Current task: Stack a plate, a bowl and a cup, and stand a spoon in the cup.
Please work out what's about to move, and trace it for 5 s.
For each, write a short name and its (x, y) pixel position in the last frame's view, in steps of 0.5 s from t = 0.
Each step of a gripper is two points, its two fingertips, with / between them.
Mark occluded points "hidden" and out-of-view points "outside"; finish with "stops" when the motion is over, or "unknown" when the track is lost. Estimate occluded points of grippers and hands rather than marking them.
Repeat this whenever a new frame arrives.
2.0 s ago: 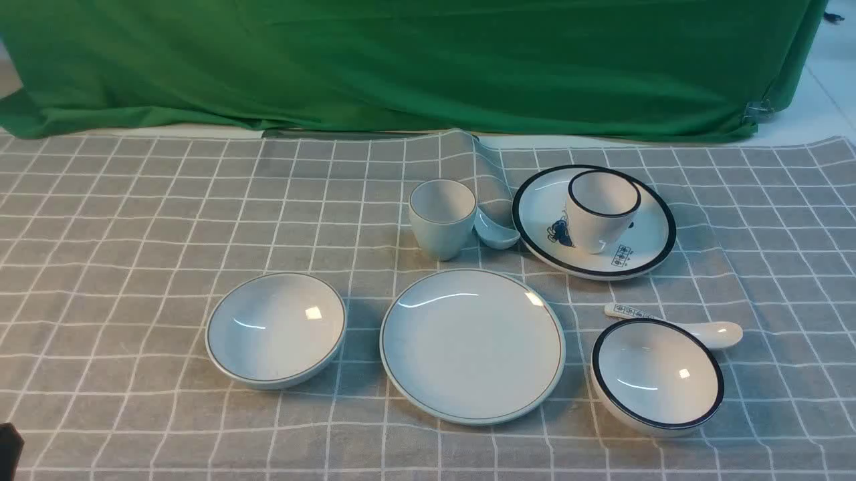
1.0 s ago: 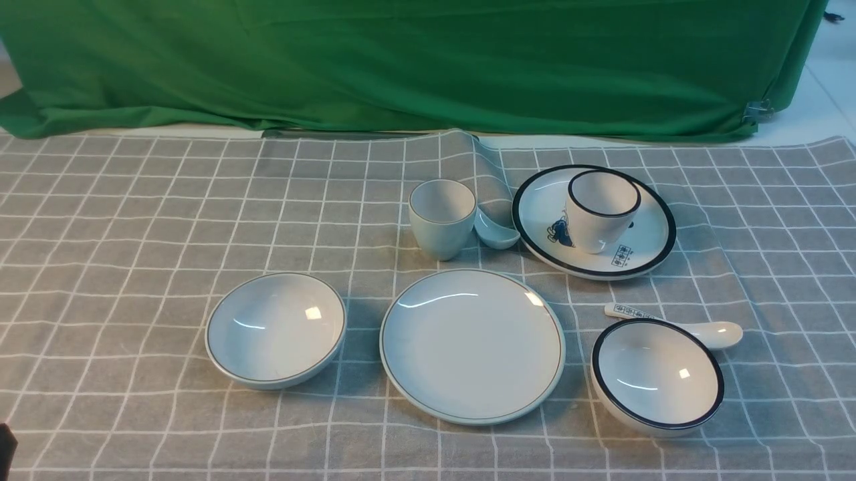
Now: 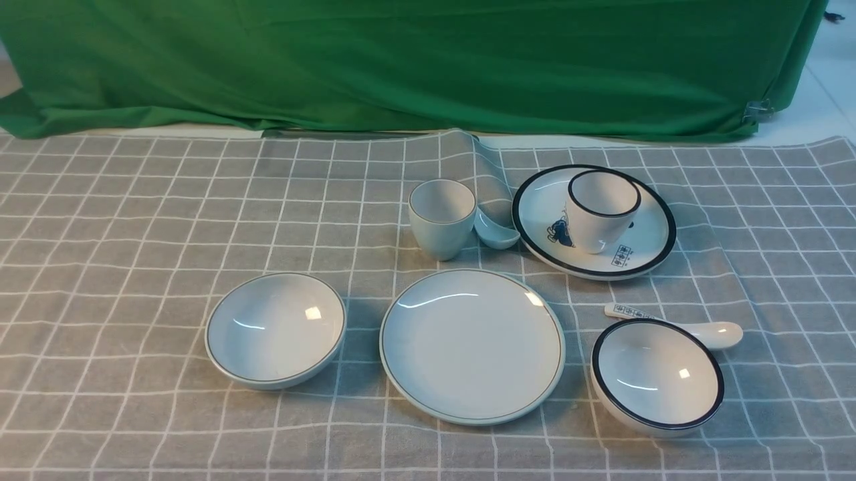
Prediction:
pale bowl with thin rim: (276, 330) (276, 330) (276, 330) (276, 330) (276, 330) (276, 330) (284, 327) (310, 283) (360, 233) (429, 274) (470, 303)
robot's left gripper: outside (31, 225)/(34, 225) (153, 308)/(155, 309) (166, 255)/(194, 258) (174, 299)/(228, 303) (209, 316)/(252, 323) (218, 315)/(237, 318) (233, 305)/(235, 305) (323, 234)/(325, 234) (412, 298)/(414, 298) (407, 314)/(409, 314)
robot's right gripper: outside outside outside (758, 297)/(761, 295) (654, 301)/(656, 299) (647, 291)/(650, 289) (645, 288)/(648, 285) (645, 288)/(648, 285) (700, 281)/(705, 277) (705, 280)/(713, 274) (698, 271)/(705, 266)

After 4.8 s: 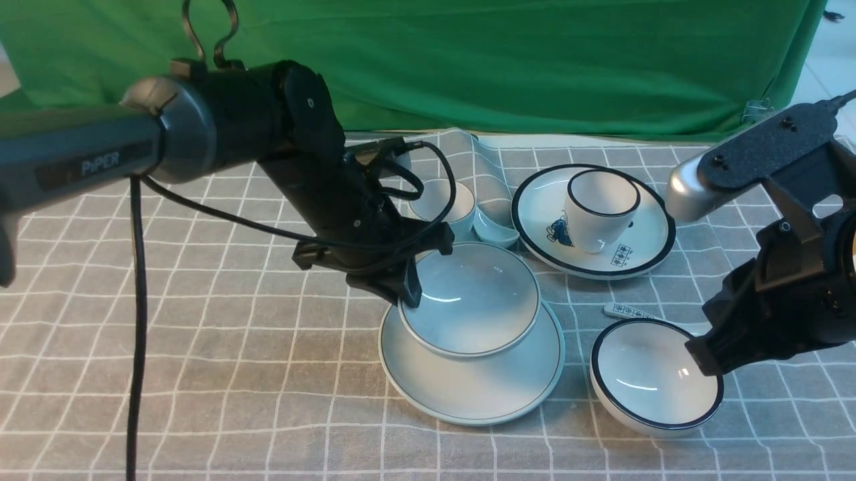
pale bowl with thin rim: (469, 299) (471, 309) (472, 318) (473, 327) stops
pale cup with thin rim: (443, 218) (443, 218) (443, 218) (443, 218) (443, 218) (443, 218) (443, 218) (443, 218) (441, 209) (434, 174) (442, 188)
robot's left gripper: (404, 306)/(406, 306) (408, 321)/(410, 321) (409, 314)/(414, 315) (407, 320)/(419, 322) (386, 315)/(428, 325) (378, 183)/(414, 184) (385, 177)/(428, 174) (391, 198)/(434, 197) (408, 216)/(416, 216) (391, 157)/(394, 158) (414, 235)/(418, 236)
robot's right gripper: (704, 278)/(711, 273) (694, 268)/(702, 262) (694, 268)/(703, 262) (693, 268)/(703, 261) (692, 267)/(702, 259) (684, 260)/(696, 251) (682, 258)/(695, 249) (673, 248)/(688, 238) (672, 247)/(687, 236) (671, 247)/(687, 236) (699, 231)/(716, 220)

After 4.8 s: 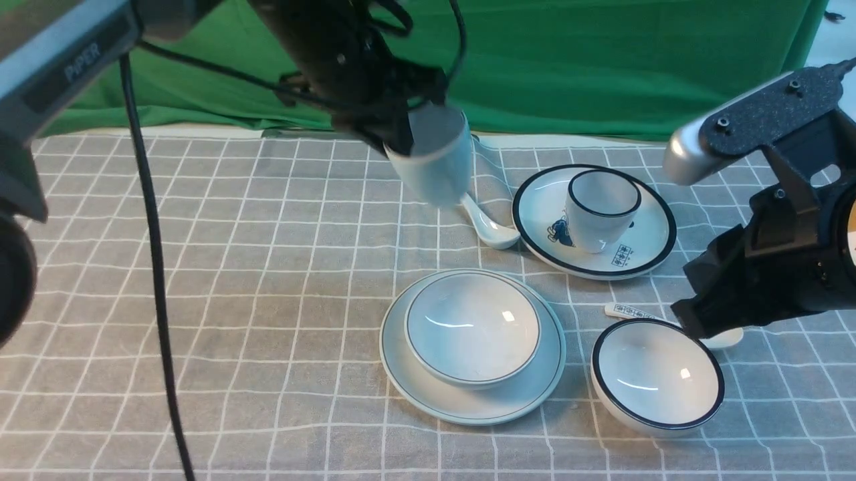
pale cup with thin rim: (429, 154) (460, 240) (478, 297) (477, 307) stops
robot's left gripper: (398, 151)/(401, 151) (438, 272)/(441, 273) (442, 286)/(445, 287) (438, 284)/(455, 292) (438, 258)/(465, 271) (421, 109)/(446, 106) (433, 144)/(470, 136) (433, 172)/(470, 166) (446, 187)/(481, 186) (447, 194)/(483, 192) (449, 208)/(483, 206)
robot's right gripper: (683, 240)/(699, 229) (702, 228)/(719, 217) (699, 229)/(716, 218) (695, 224)/(712, 213) (696, 225)/(713, 214) (698, 228)/(715, 217) (697, 227)/(714, 216) (696, 225)/(713, 215) (695, 221)/(713, 211) (710, 205)/(728, 195) (709, 204)/(727, 193)

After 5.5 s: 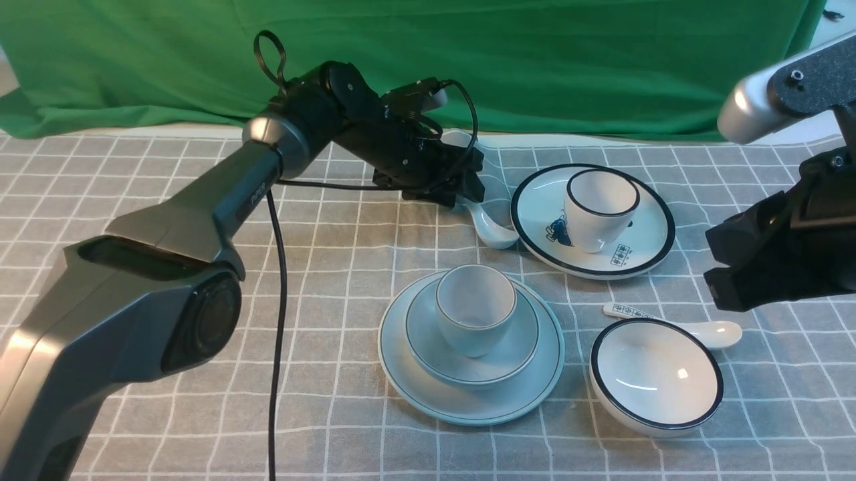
plain white ceramic spoon: (484, 219) (487, 218) (487, 218) (487, 218) (487, 218) (487, 218) (487, 218) (487, 218) (487, 218) (484, 219) (481, 199)
robot's left gripper: (461, 206)/(486, 207) (471, 211)/(474, 212) (403, 150)/(404, 150) (305, 55)/(307, 55) (195, 141)/(197, 142) (181, 143)/(183, 143) (181, 143)/(183, 144) (180, 143)/(182, 144) (182, 165)/(184, 166) stops
robot's right gripper: (708, 203)/(726, 193) (708, 203)/(726, 193) (775, 138)/(787, 132) (743, 7)/(745, 6) (564, 58)/(570, 54) (504, 137)/(528, 121) (467, 175)/(495, 149) (462, 196)/(490, 172) (464, 206)/(490, 181) (465, 215)/(482, 198) (465, 203)/(476, 193)

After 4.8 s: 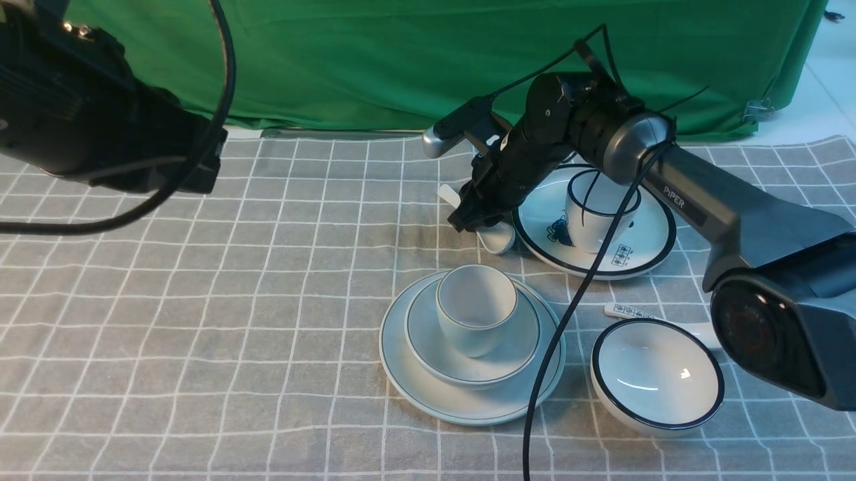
plain white ceramic spoon: (479, 220) (487, 157) (511, 111) (542, 98) (511, 128) (488, 188) (483, 219) (475, 250) (469, 271) stops
robot's left gripper: (182, 166)/(184, 167) (185, 159)/(187, 160) (189, 152)/(191, 152) (178, 140)/(180, 141) (175, 133)/(177, 134) (175, 127)/(177, 128) (180, 114)/(182, 115) (181, 114)/(183, 115) (181, 117)/(183, 118) (174, 115)/(176, 116) (1, 181)/(4, 182)
robot's right gripper: (465, 212)/(475, 202) (475, 136)/(481, 131) (500, 78)/(507, 74) outside (489, 123)/(499, 115) (463, 178)/(472, 171) (461, 206)/(470, 199) (443, 229)/(464, 211) (430, 236)/(460, 208) (504, 172)/(537, 142) (759, 81)/(761, 79)

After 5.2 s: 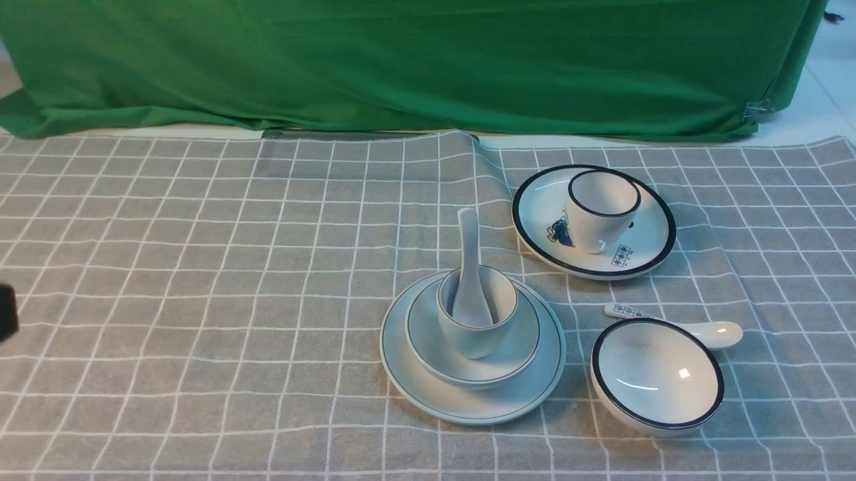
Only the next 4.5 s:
robot's left gripper: outside (23, 348)/(26, 349) (28, 342)/(30, 343) (18, 331)/(21, 332) (18, 430)/(21, 431) stops

